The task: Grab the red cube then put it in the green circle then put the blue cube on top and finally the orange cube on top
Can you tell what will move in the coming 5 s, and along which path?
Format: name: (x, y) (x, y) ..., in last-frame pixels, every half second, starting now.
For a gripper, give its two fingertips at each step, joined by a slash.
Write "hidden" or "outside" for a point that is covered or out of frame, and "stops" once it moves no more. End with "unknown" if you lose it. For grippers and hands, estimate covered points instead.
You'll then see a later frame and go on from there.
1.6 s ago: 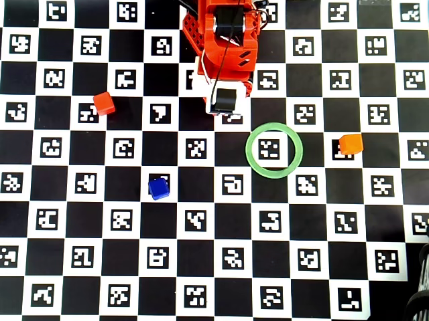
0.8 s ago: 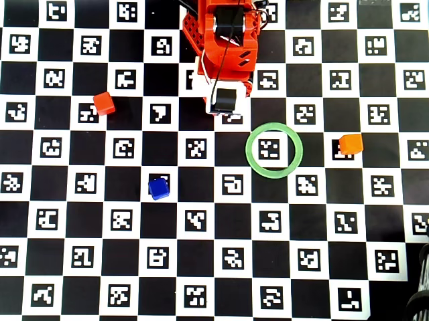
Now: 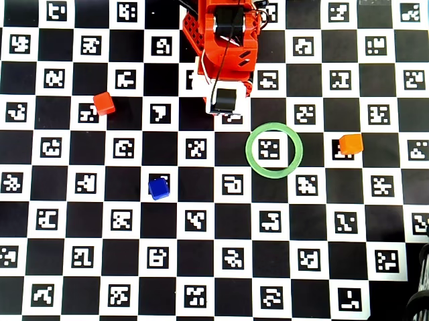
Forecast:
red robot gripper: (221, 86)/(227, 86) (221, 86)/(228, 87) (221, 87)/(229, 88) (202, 100)/(205, 111) (171, 102)/(170, 124) (128, 86)/(128, 114) (101, 81)/(104, 113) (99, 90)/(106, 124) (100, 94)/(107, 128) (100, 95)/(108, 129) (102, 96)/(113, 130)

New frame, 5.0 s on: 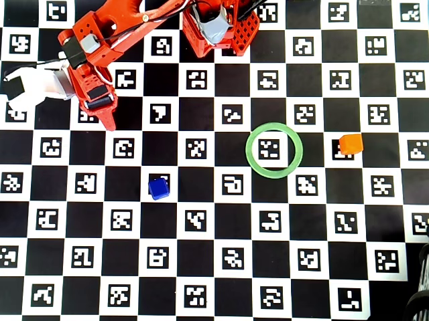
red robot gripper: (102, 96)/(113, 130) (102, 96)/(111, 123) (102, 96)/(110, 117) (104, 99)/(110, 118) (139, 120)/(143, 142) (248, 149)/(246, 172) (281, 148)/(277, 171) (276, 149)/(272, 171) (278, 145)/(275, 166) (277, 143)/(276, 163) (278, 141)/(277, 161)

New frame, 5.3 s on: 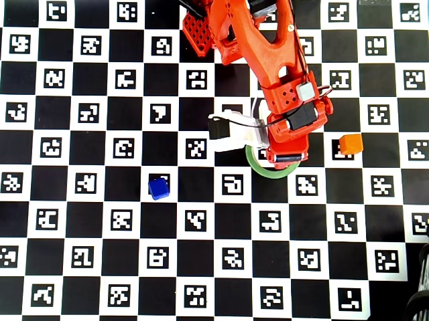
red robot gripper: (278, 139)/(279, 160) (278, 138)/(281, 159) (278, 138)/(282, 171) (270, 138)/(267, 173) (204, 148)/(200, 187) (167, 180)/(166, 217) (159, 184)/(160, 221) (158, 183)/(163, 220) (157, 181)/(166, 220) (156, 180)/(167, 221) (156, 180)/(164, 211)

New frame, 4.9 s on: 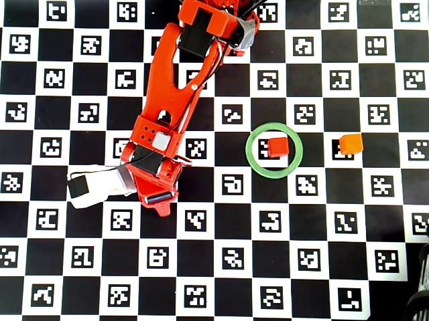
red robot gripper: (156, 180)/(165, 215) (156, 180)/(161, 199) (156, 169)/(158, 189) (204, 154)/(204, 176) (252, 140)/(249, 162) (287, 132)/(283, 155) (294, 137)/(292, 159) (287, 141)/(286, 162) (282, 139)/(281, 160) stops

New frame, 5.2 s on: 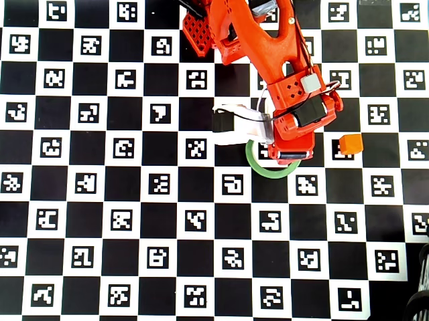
red robot gripper: (283, 136)/(284, 157) (283, 136)/(283, 157) (283, 134)/(282, 162) (303, 131)/(298, 163) (323, 128)/(314, 165) (360, 127)/(353, 166) (375, 128)/(371, 167) (366, 131)/(363, 170) (355, 134)/(356, 177) (351, 135)/(352, 179) (351, 135)/(350, 172)

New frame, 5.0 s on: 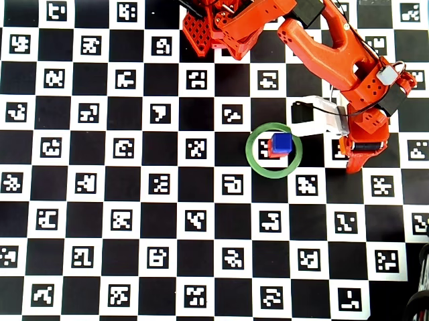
red robot gripper: (351, 135)/(350, 172) (351, 135)/(350, 159) (347, 133)/(347, 154) (313, 138)/(311, 161) (291, 138)/(288, 162) (291, 134)/(288, 157) (290, 130)/(287, 152) (289, 129)/(285, 151) (288, 130)/(283, 153) stops

